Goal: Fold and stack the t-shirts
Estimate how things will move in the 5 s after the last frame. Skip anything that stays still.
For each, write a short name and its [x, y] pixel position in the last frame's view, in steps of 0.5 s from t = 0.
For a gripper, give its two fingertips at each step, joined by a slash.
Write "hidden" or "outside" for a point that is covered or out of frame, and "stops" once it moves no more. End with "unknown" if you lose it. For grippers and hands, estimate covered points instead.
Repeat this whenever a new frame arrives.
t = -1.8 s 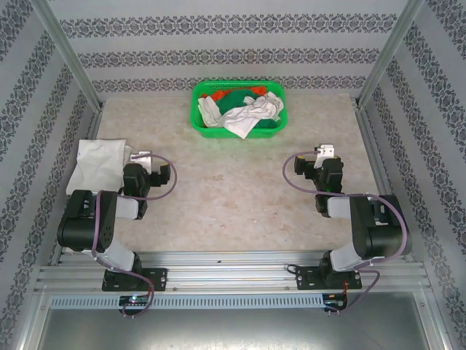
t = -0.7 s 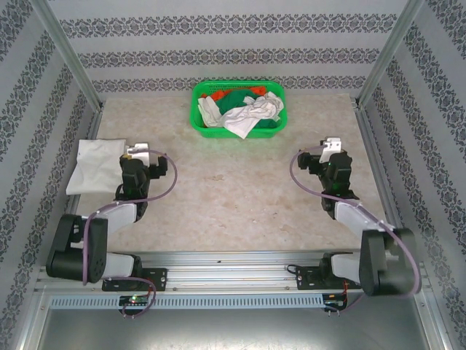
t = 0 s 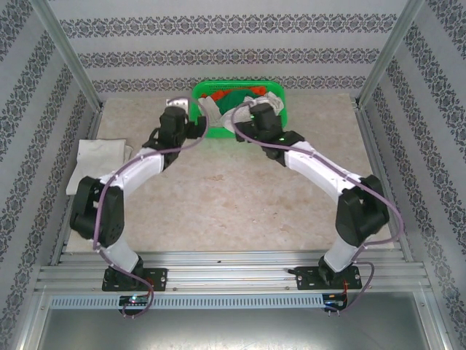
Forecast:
green plastic basket: [239, 109] [245, 109] [252, 109] [256, 110] [253, 112] [262, 114] [283, 115] [307, 110] [324, 106] [329, 105] [331, 105]
white t-shirt with red print: [243, 114] [250, 113] [257, 112] [261, 113] [260, 115] [270, 117] [292, 119] [315, 113] [330, 110] [334, 110] [336, 109]
robot's left gripper: [177, 116]/[202, 116] [172, 115]/[191, 109] [200, 120]/[207, 117] [203, 136]/[217, 133] [185, 163]/[203, 168] [182, 162]/[202, 168] [190, 161]/[210, 169] [205, 158]/[224, 167] [210, 152]/[228, 162] [215, 148]/[233, 158] [230, 136]/[246, 152]
robot's right gripper: [250, 118]/[278, 118] [233, 117]/[260, 117] [237, 123]/[263, 123] [236, 104]/[262, 108] [212, 113]/[233, 113] [220, 125]/[224, 125] [244, 126]/[248, 125] [275, 120]/[278, 119] [290, 112]/[292, 111] [290, 109]/[304, 105] [326, 83]/[347, 90]

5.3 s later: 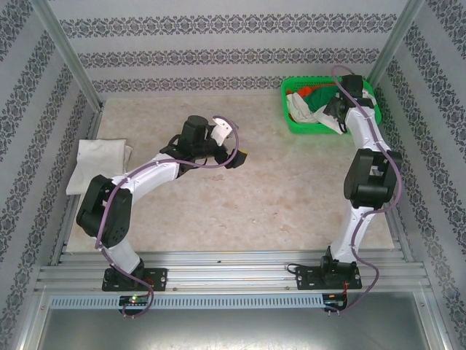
white t-shirt with red print: [335, 109] [335, 108] [329, 89] [324, 69] [290, 73] [261, 85] [253, 93] [251, 98] [240, 107] [232, 116] [230, 121]
robot's left gripper: [233, 136]/[248, 153] [233, 137]/[248, 154] [232, 134]/[248, 150] [225, 134]/[242, 147] [194, 131]/[214, 136] [179, 137]/[198, 137] [175, 138]/[194, 137] [188, 93]/[201, 94] [193, 97]/[194, 97] [189, 106]/[189, 106] [188, 107]/[188, 108]
robot's right gripper: [344, 108]/[362, 119] [347, 110]/[347, 110] [349, 50]/[349, 50] [359, 1]/[359, 1] outside [228, 28]/[228, 28] [190, 59]/[190, 59] [186, 73]/[186, 73] [233, 54]/[256, 64] [297, 103]/[309, 120] [287, 101]/[296, 114]

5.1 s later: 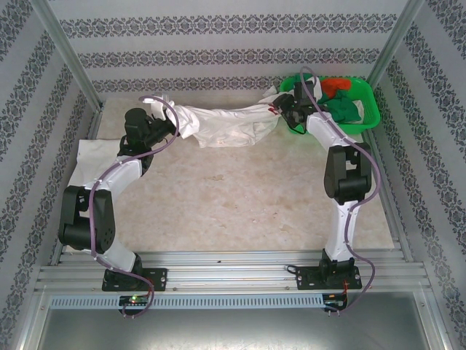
white t-shirt with red print: [229, 122] [223, 113] [215, 105] [199, 103] [194, 103] [194, 112] [209, 148] stops
robot's left gripper: [188, 108]/[188, 108] [185, 106]/[186, 106] [142, 75]/[142, 75] [117, 62]/[118, 62] [114, 44]/[115, 44] [117, 112]/[142, 112] [131, 168]/[151, 159] [133, 179]/[146, 158] [150, 189]/[156, 177] [156, 190]/[160, 179] [159, 188]/[159, 188]
robot's right gripper: [287, 100]/[294, 112] [290, 95]/[290, 95] [293, 41]/[293, 41] [280, 57]/[280, 57] [257, 24]/[257, 24] [250, 79]/[265, 87] [253, 116]/[270, 126] [245, 120]/[262, 130] [249, 130]/[266, 140] [253, 132]/[270, 143] [267, 135]/[282, 147]

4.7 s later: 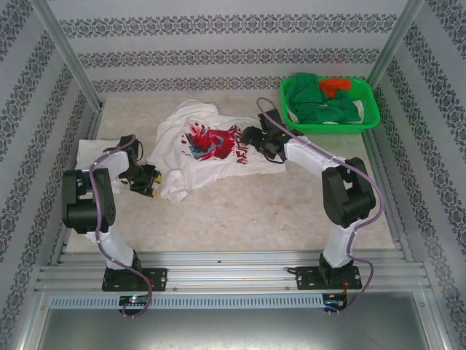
white t-shirt with red print: [208, 149] [208, 149] [208, 149] [208, 149] [205, 135] [222, 106] [218, 117] [204, 93] [197, 70] [199, 85] [198, 106]
robot's left gripper: [157, 191]/[160, 182] [159, 186]/[159, 186] [158, 183]/[158, 183] [158, 180]/[158, 180] [147, 138]/[147, 138] [112, 72]/[112, 72] [100, 53]/[100, 53] [116, 52]/[116, 52] [76, 5]/[76, 5] [52, 8]/[52, 8] [68, 22]/[68, 22]
robot's right gripper: [254, 132]/[270, 143] [283, 140]/[296, 151] [284, 157]/[292, 164] [286, 162]/[286, 162] [299, 127]/[299, 127] [342, 69]/[342, 69] [352, 53]/[352, 53] [309, 45]/[309, 45] outside [352, 27]/[352, 27] [337, 34]/[337, 34]

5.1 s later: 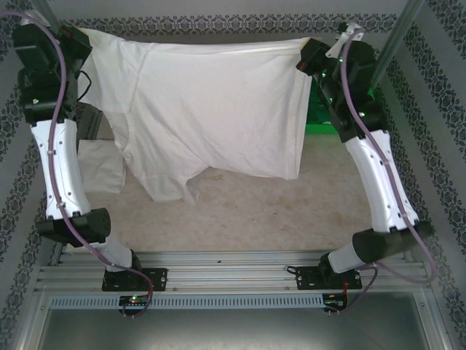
white t-shirt with red print: [198, 109] [189, 61] [189, 91] [204, 150] [205, 157] [206, 160] [206, 160] [206, 160] [207, 155] stops
robot's left gripper: [79, 30]/[79, 30] [82, 6]/[82, 6] [97, 70]/[97, 69] [134, 174]/[134, 174] [133, 186]/[133, 186] [116, 183]/[132, 161] [143, 142]/[159, 126] [149, 137]/[164, 121] [148, 134]/[163, 118] [117, 141]/[135, 123] [128, 209]/[136, 194]
robot's right gripper: [325, 37]/[325, 37] outside [298, 53]/[298, 53] [287, 165]/[287, 165] [295, 184]/[295, 184] [284, 158]/[302, 168] [265, 125]/[276, 131] [259, 119]/[272, 126] [259, 111]/[273, 121] [253, 105]/[271, 112] [256, 125]/[274, 132]

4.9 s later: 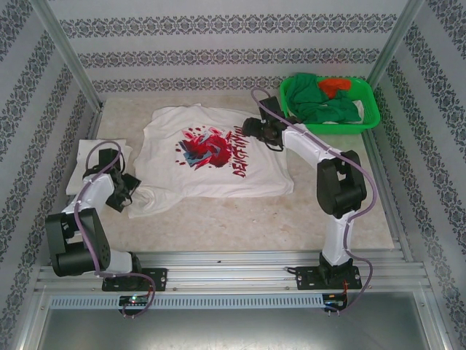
robot's left gripper: [125, 202]/[135, 186] [127, 218]/[134, 196] [131, 229]/[132, 215] [136, 217]/[136, 217] [137, 230]/[137, 230] [142, 242]/[146, 216] [144, 221]/[148, 210] [149, 222]/[150, 217] [146, 216]/[146, 215] [133, 211]/[137, 201] [139, 215]/[143, 204]
robot's right gripper: [256, 124]/[274, 131] [256, 123]/[274, 131] [255, 129]/[273, 136] [259, 129]/[277, 136] [259, 130]/[277, 138] [257, 130]/[275, 138] [257, 130]/[274, 138] [258, 133]/[276, 141] [256, 137]/[273, 144] [258, 126]/[274, 133] [258, 129]/[274, 137]

